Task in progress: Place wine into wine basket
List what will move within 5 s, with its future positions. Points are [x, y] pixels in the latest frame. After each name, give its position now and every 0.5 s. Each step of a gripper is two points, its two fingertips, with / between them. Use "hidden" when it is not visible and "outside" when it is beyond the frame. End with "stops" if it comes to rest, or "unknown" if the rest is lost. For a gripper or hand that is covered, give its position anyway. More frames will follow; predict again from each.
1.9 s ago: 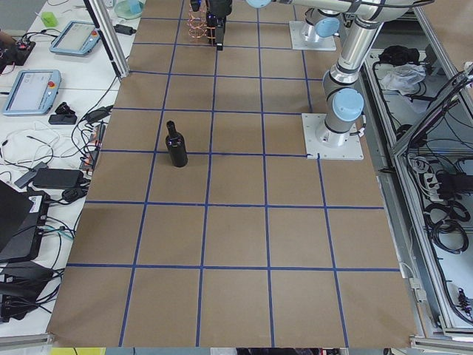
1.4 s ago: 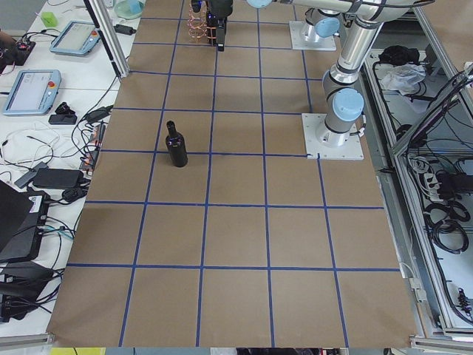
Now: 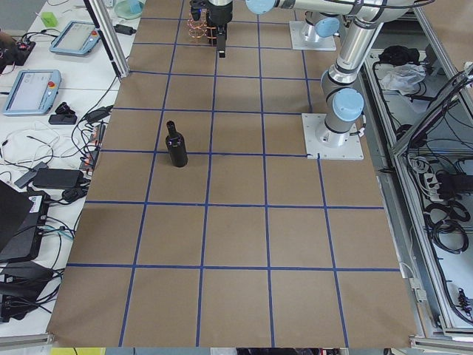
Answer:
robot's left gripper: [223, 58]/[223, 42] [217, 66]/[218, 50] [198, 89]/[202, 72] [178, 109]/[184, 91] [168, 126]/[175, 108] [168, 134]/[175, 117] [170, 135]/[175, 123] [171, 137]/[175, 126] stops

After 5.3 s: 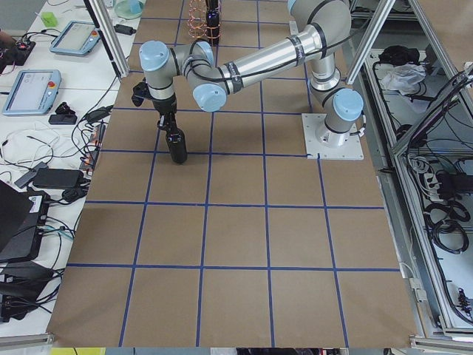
dark wine bottle: [175, 142] [182, 116] [192, 94] [209, 81] [226, 67] [235, 62] stops
robot's left gripper: [171, 132]/[173, 126] [174, 104]/[176, 98] [188, 78]/[190, 72] [208, 59]/[209, 54] [226, 50]/[228, 45] [235, 48]/[237, 44] [235, 50]/[237, 46] [235, 52]/[237, 48] [233, 52]/[236, 48] [227, 46]/[233, 35] [211, 36]/[216, 22]

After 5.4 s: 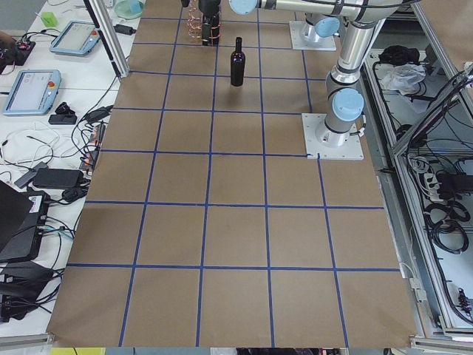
dark wine bottle: [237, 64] [237, 64] [237, 64] [237, 64] [236, 61] [234, 54] [231, 46] [229, 41] hidden hidden hidden
robot's left gripper: [205, 46]/[208, 31] [208, 59]/[208, 43] [214, 61]/[213, 45] [218, 63]/[217, 46] [220, 63]/[219, 46] stops
robot's right gripper: outside outside [229, 27]/[232, 16] [236, 48]/[239, 36] [236, 52]/[240, 41] [238, 52]/[239, 48] [234, 45]/[235, 41] [233, 17]/[233, 13] outside outside outside

